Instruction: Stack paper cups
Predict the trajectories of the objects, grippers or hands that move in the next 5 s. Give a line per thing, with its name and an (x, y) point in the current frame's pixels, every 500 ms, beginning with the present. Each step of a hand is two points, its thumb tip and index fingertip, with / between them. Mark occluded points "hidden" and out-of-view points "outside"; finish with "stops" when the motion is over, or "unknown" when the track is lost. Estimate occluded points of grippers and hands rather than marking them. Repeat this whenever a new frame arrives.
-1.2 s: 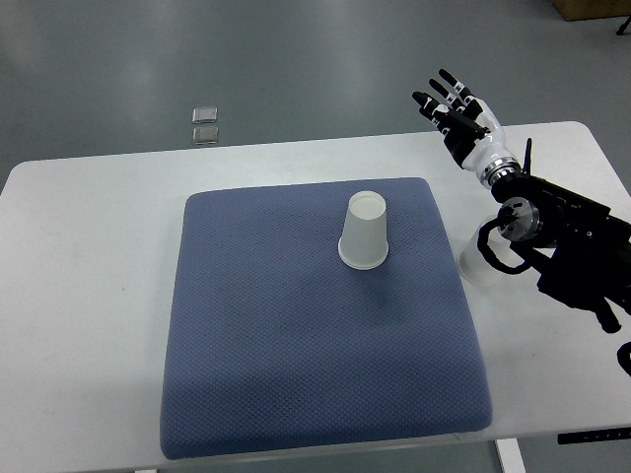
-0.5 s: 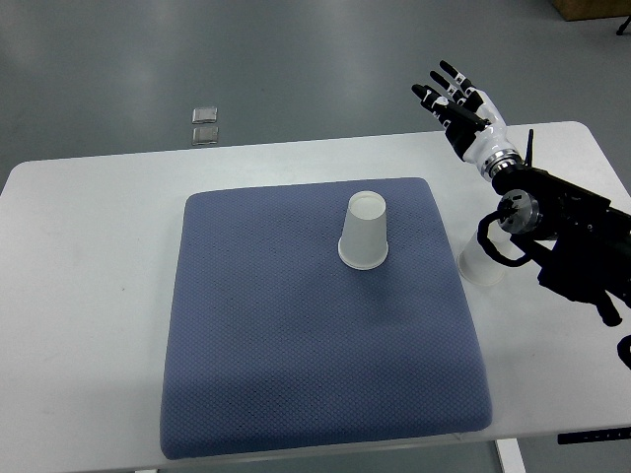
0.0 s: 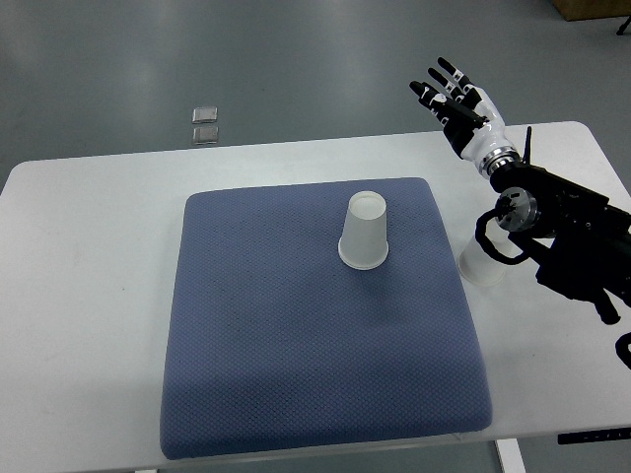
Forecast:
white paper cup: (487, 250) (487, 250) (487, 250) (487, 250) (487, 250) (487, 250) (487, 247) (484, 231) (481, 216) (445, 191) (394, 180)
five-fingered robot hand: (412, 85)/(420, 101) (423, 77)/(435, 78) (470, 133)/(474, 98) (512, 205)/(466, 154) (515, 255)/(456, 216) (513, 261)/(456, 225) (507, 257)/(453, 225) (501, 239)/(458, 214) (495, 221)/(463, 204) (458, 194)/(424, 181) (409, 182)/(371, 172)

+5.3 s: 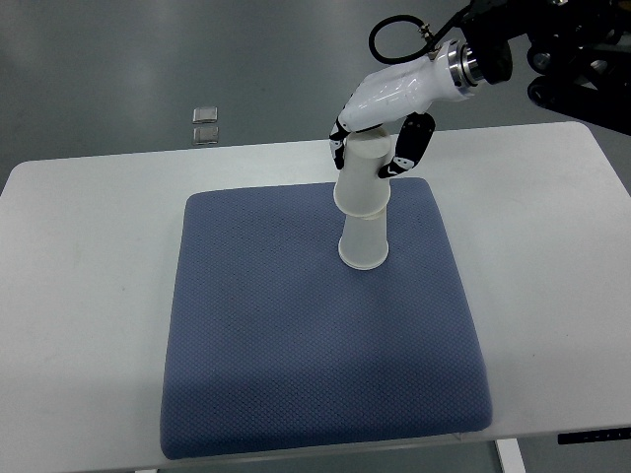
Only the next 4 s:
white paper cup: (364, 173) (369, 183) (377, 186) (366, 203) (365, 224) stops
five-fingered robot hand: (380, 174)/(339, 167) (384, 185)/(345, 177) (390, 188)/(353, 179) (382, 199)/(334, 185) (382, 205)/(315, 177) (381, 182)/(327, 142) (379, 111)/(366, 62) (402, 95)/(399, 81) (426, 80)/(431, 100)

